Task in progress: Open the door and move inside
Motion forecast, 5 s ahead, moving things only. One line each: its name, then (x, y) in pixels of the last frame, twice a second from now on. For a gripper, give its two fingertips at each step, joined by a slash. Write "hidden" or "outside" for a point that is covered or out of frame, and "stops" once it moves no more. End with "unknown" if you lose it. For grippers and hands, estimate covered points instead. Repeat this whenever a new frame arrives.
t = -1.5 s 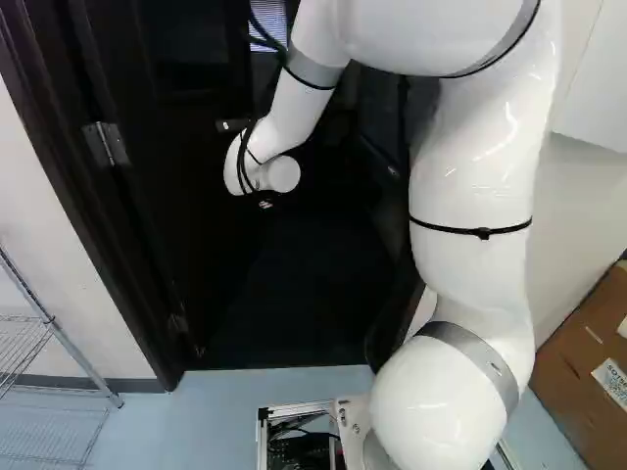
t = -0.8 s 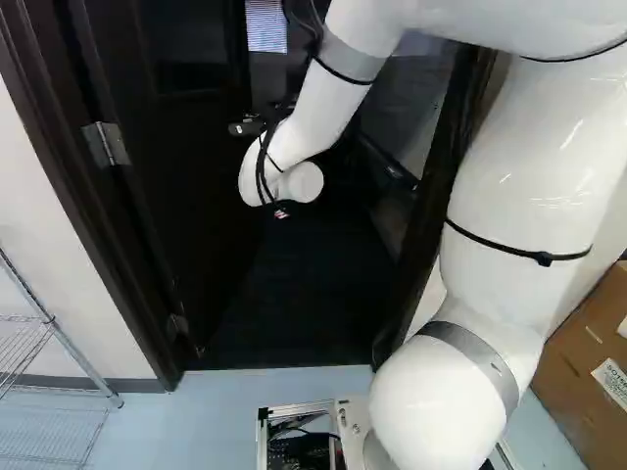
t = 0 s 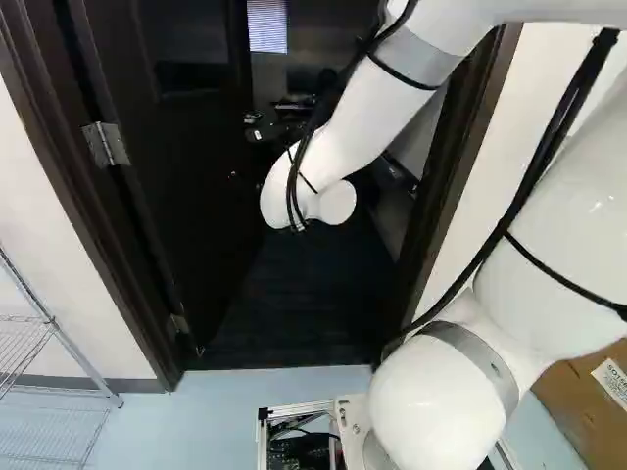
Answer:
dark brown door with window: (179, 135) (179, 136) (179, 137) (179, 138) (182, 145) (185, 152) (186, 159) (187, 166) stops

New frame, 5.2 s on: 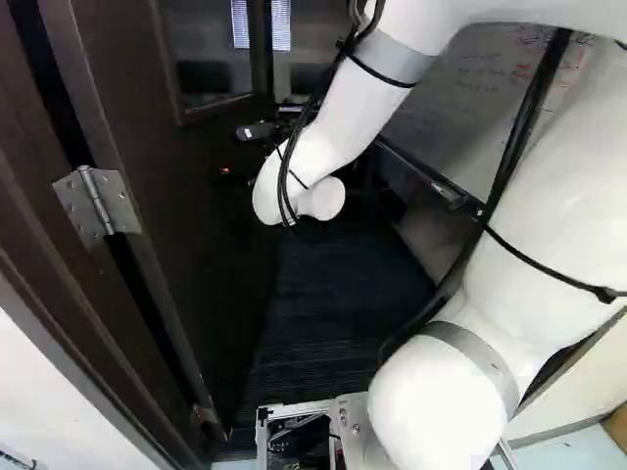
dark brown door with window: (184, 169) (169, 168) (154, 167) (148, 166) stops
robot's right gripper: (224, 170)/(267, 160) (208, 167)/(251, 157) (191, 166)/(234, 155) (180, 166)/(224, 155) (183, 166)/(226, 155) (200, 166)/(243, 155) (218, 165)/(260, 156) (236, 165)/(277, 157) (253, 165)/(293, 157) (270, 164)/(310, 158) (287, 169)/(327, 164)

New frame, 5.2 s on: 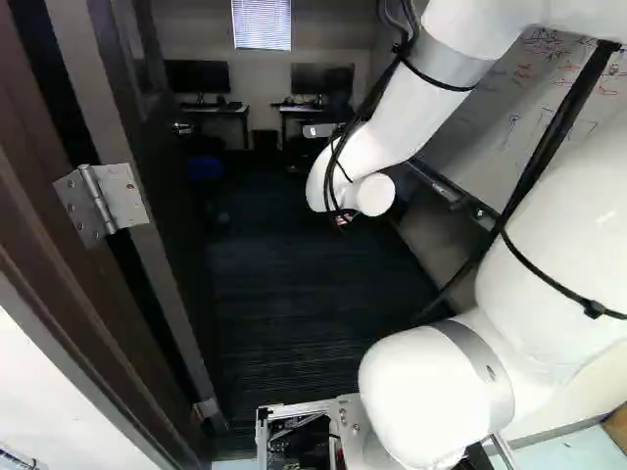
dark brown door with window: (143, 166) (143, 166) (143, 166) (138, 170) (133, 174) (127, 178) (110, 204) (93, 230) (84, 249) (78, 271) (71, 294)
robot's right gripper: (294, 170)/(333, 166) (310, 169)/(348, 167) (319, 170)/(358, 168) stops

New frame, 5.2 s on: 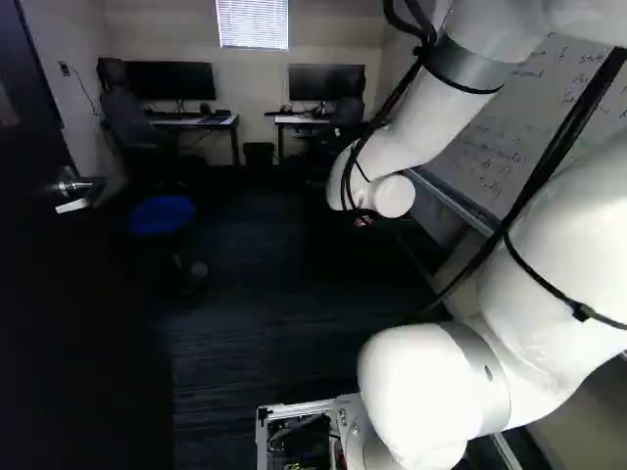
dark brown door with window: (69, 304) (61, 348) (54, 394) (39, 436) hidden hidden hidden hidden hidden hidden hidden
robot's right gripper: (319, 170)/(358, 168) (319, 170)/(358, 168) (319, 170)/(358, 168) (319, 170)/(358, 168) (319, 170)/(358, 168) (319, 170)/(358, 168) (319, 170)/(358, 168) (319, 175)/(359, 173) (322, 189)/(362, 188) (324, 207)/(366, 206) (326, 216)/(368, 215)

